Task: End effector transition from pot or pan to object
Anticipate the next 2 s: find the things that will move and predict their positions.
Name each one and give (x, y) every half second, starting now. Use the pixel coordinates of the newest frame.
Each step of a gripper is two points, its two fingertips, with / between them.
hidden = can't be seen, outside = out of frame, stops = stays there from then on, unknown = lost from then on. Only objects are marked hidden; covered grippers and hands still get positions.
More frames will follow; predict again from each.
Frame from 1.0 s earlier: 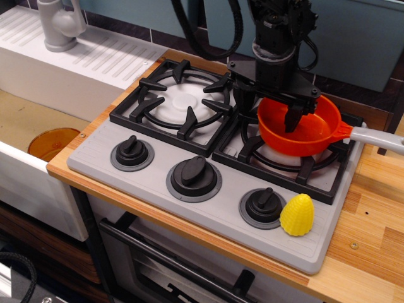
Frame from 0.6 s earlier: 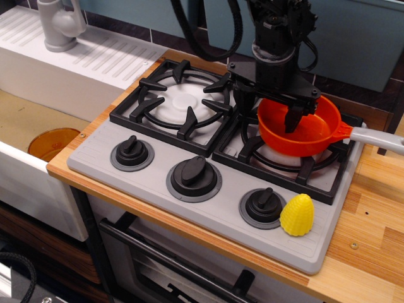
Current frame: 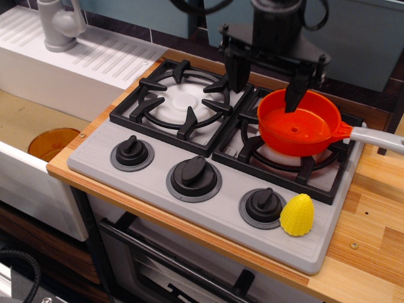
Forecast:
yellow toy corn: (297, 215) (297, 215) (297, 215) (297, 215) (316, 224)
black robot gripper: (237, 92)/(290, 112) (249, 121)/(309, 143) (283, 155)/(347, 179) (272, 202)/(332, 227) (278, 225)/(333, 251)

